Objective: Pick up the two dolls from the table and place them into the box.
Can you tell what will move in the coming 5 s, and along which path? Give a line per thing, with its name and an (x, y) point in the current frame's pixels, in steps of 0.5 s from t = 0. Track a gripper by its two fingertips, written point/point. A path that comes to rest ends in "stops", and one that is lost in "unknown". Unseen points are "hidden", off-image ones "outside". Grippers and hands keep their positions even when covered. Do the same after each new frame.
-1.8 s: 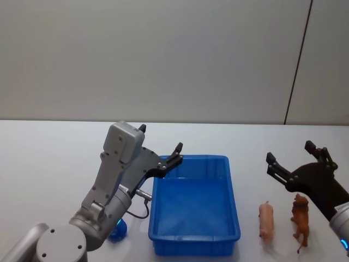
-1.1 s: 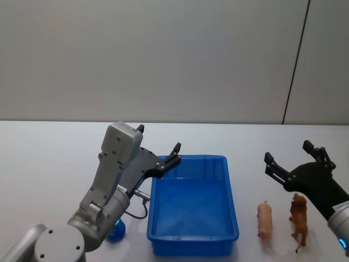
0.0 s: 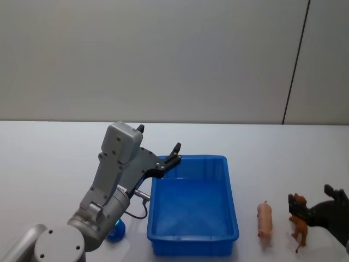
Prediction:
brown toy lion: (300, 219) (300, 219) (300, 219) (297, 216) (285, 198) (272, 181) (252, 173) (202, 205) (190, 211) stops
right gripper: (291, 195)/(327, 186) (291, 207)/(322, 199) (292, 218)/(317, 212) (291, 224)/(311, 220) (280, 208)/(300, 205) (269, 192)/(289, 190) (251, 182)/(271, 179) (208, 193)/(227, 180) (211, 196)/(235, 181) (225, 196)/(254, 181) (238, 207)/(270, 194)

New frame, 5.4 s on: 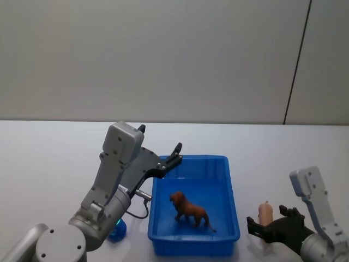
brown toy lion: (189, 210) (189, 210) (189, 210) (189, 210) (189, 210) (186, 210) (181, 212) stops
pink toy pig: (266, 222) (266, 220) (267, 218) (264, 200) (243, 183) (220, 182) (215, 215) stops
left gripper: (143, 126)/(181, 144) (144, 126)/(181, 144) (144, 126)/(181, 144) (143, 126)/(180, 144) (142, 126)/(179, 144) (142, 126)/(179, 144) (142, 126)/(179, 144) (142, 126)/(179, 144) (137, 130)/(174, 148) (116, 151)/(154, 166) (95, 183)/(132, 195)
right gripper: (249, 218)/(281, 207) (254, 222)/(278, 214) (258, 223)/(275, 219) (255, 206)/(272, 201) (235, 190)/(251, 184) (210, 181)/(228, 171) (206, 184)/(233, 170) (228, 183)/(260, 168) (254, 184)/(286, 172) (263, 185)/(296, 173) (265, 185)/(298, 173)

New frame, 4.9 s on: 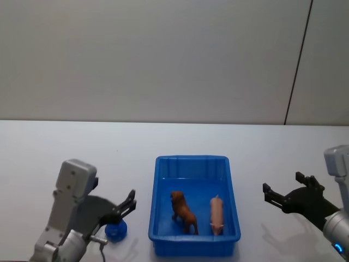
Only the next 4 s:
round blue toy: (116, 229) (116, 229) (116, 229) (117, 225) (118, 213) (119, 201) (142, 193) (178, 186) (207, 181)
left gripper: (96, 178)/(134, 191) (91, 201)/(125, 214) (96, 209)/(128, 224) (102, 210)/(129, 225) (107, 202)/(129, 214) (111, 193)/(128, 203) (129, 176)/(147, 189) (156, 154)/(179, 174) (177, 136)/(204, 163)

